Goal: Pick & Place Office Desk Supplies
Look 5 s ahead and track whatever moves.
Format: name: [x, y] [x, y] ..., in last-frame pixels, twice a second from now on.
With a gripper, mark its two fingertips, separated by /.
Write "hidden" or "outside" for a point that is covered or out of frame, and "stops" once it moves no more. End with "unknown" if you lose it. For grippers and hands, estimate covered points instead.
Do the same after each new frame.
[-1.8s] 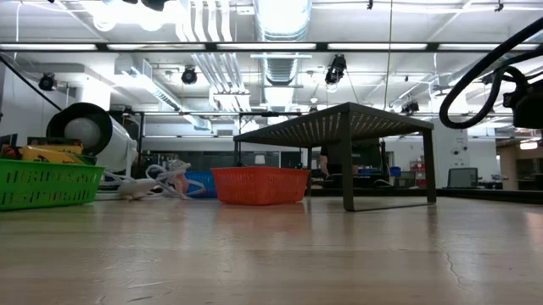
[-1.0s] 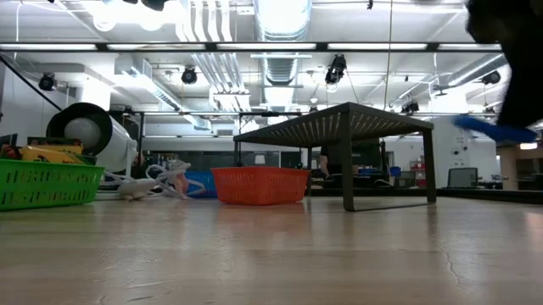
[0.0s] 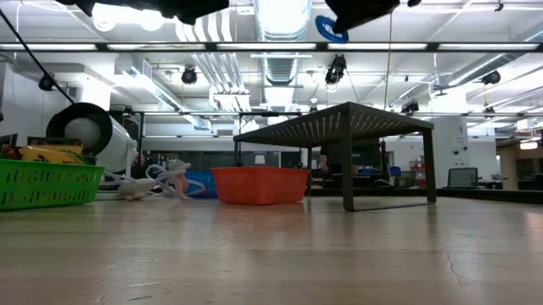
blue-handled scissors: [333, 28] [315, 16] [290, 10] [266, 13] [258, 18] [249, 23] [242, 24] [239, 23] [237, 23] [237, 27] [238, 33]
robot's left gripper: [228, 2]/outside [233, 13]/[228, 7] [241, 21]/[237, 16] [241, 21]/[237, 15] [241, 20]/[237, 15] [241, 20]/[237, 14] [241, 20]/[237, 15] [241, 21]/[237, 16] [238, 24]/[238, 23] stops
robot's right gripper: [336, 32]/[337, 32] [333, 15]/[334, 15] [295, 10]/[295, 10] [269, 14]/[269, 14] [259, 22]/[259, 22] [242, 33]/[242, 33] [243, 31]/[243, 31] [239, 26]/[239, 26] stops

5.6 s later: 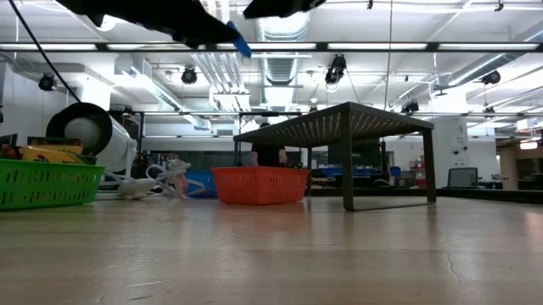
blue-handled scissors: [238, 39] [227, 71] [206, 88] [218, 122] hidden hidden hidden hidden hidden hidden hidden
robot's left gripper: [239, 35]/[238, 34] [230, 65]/[231, 65] [210, 86]/[212, 85] [222, 118]/[223, 117] [220, 148]/[222, 148] [213, 156]/[214, 156] [206, 165]/[208, 165] [196, 176]/[198, 176] [198, 174]/[202, 174] [205, 170]/[209, 170] [215, 130]/[219, 129]
robot's right gripper: [244, 18]/[252, 16] [296, 10]/[305, 5] [298, 6]/[306, 2] [298, 8]/[307, 3] [300, 16]/[309, 10] stops

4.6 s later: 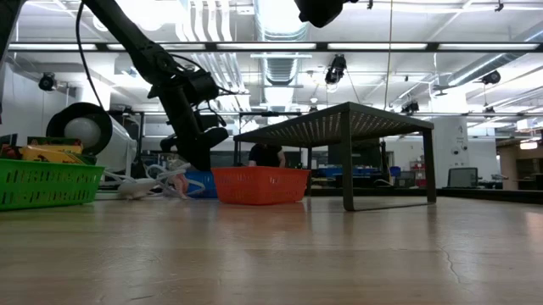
robot's left gripper: [205, 170]/[210, 170] [213, 106]/[218, 105] outside outside outside outside outside outside outside outside outside
robot's right gripper: [302, 19]/[310, 14] [302, 19]/[310, 14] [294, 18]/[302, 14] [292, 9]/[299, 8] [315, 2]/[322, 3] outside/[330, 1] outside outside outside outside outside

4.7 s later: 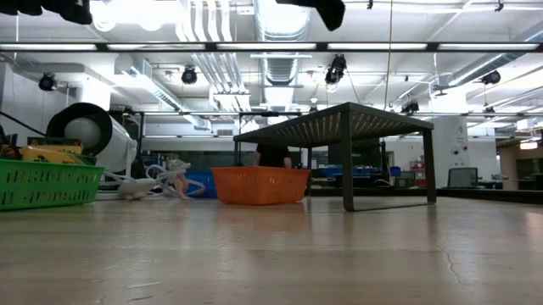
black perforated metal shelf: [338, 140] [338, 140] [338, 140] [338, 140] [338, 140] [338, 140] [343, 140] [356, 141] [361, 141] stops
robot's left gripper: outside [87, 4]/[74, 1] [87, 4]/[74, 0] [87, 4]/[74, 1] stops
robot's right gripper: outside outside/[253, 7] [225, 4]/[229, 12] [228, 10]/[233, 18] [222, 85]/[228, 89] [231, 121]/[240, 123] [284, 131]/[294, 129] [320, 135]/[327, 130] [258, 118]/[265, 118] [232, 152]/[241, 152] [234, 170]/[244, 170]

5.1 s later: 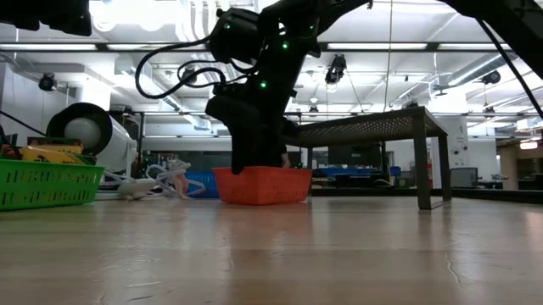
red plastic basket: [262, 185] [264, 185] [263, 185] [242, 178] [207, 157] [211, 120] [254, 71] [306, 61] [346, 62] [369, 80] [392, 97]
robot's right gripper: [236, 173]/[246, 172] [241, 175]/[248, 175] [243, 176]/[244, 176] [230, 167]/[230, 167] [204, 131]/[205, 131] [201, 86]/[201, 86] [252, 44]/[252, 44] [304, 27]/[304, 27] [356, 44]/[356, 44] [394, 63]/[394, 63] [384, 86]/[385, 86]

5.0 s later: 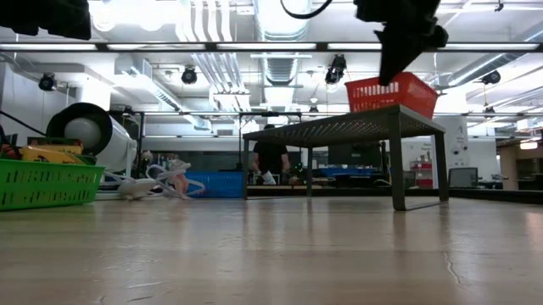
robot's right gripper: [384, 86]/[385, 86] [374, 79]/[375, 79] [377, 85]/[377, 86] [377, 85]/[378, 86] [370, 78]/[375, 80] [316, 24]/[319, 28] [271, 36]/[272, 36] [275, 46]/[275, 45] [283, 10]/[285, 12] outside [324, 0]/[325, 3]

